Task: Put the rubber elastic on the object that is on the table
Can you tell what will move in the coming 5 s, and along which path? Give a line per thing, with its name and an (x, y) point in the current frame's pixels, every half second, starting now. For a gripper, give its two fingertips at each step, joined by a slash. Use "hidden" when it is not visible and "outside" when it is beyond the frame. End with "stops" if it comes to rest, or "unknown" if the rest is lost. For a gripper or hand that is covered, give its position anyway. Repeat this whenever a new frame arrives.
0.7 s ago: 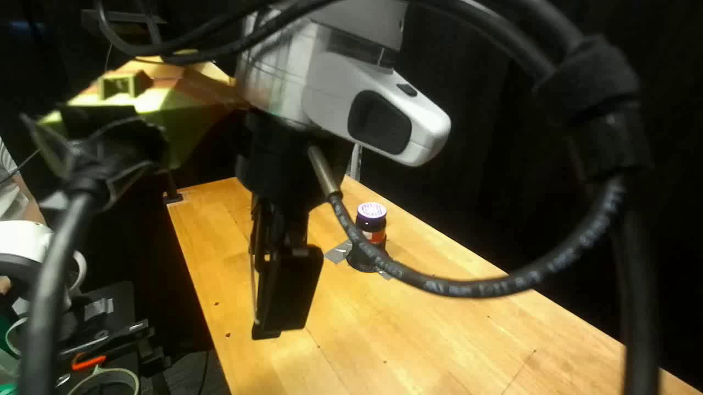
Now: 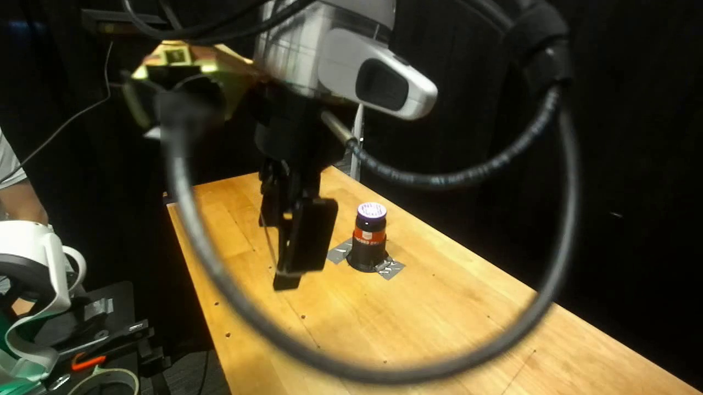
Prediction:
thin rubber band: (271, 244) (312, 218) (353, 193) (385, 184) (386, 202) (381, 211) (380, 214) (381, 216) (387, 220) (376, 222) (357, 232)
gripper: (283, 292)/(267, 232) (316, 189)/(290, 168) (368, 178)/(343, 162) (406, 202)/(379, 188) (403, 219)/(377, 204) (394, 227)/(367, 210) (392, 233)/(367, 215) (393, 234)/(368, 215) (401, 239)/(376, 219) (389, 238)/(365, 217) (368, 254)/(344, 230)

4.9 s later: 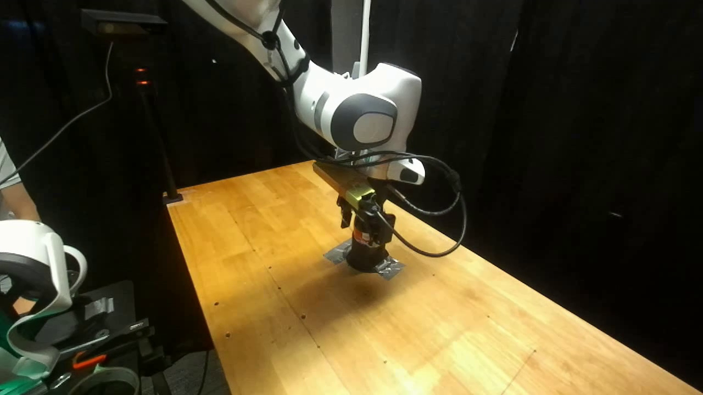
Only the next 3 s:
gripper: (370, 251)/(346, 228) (359, 258)/(344, 243) (355, 249)/(353, 248) (353, 237)/(350, 235) (355, 220)/(352, 218) (356, 216)/(353, 214) (346, 214)/(338, 208)

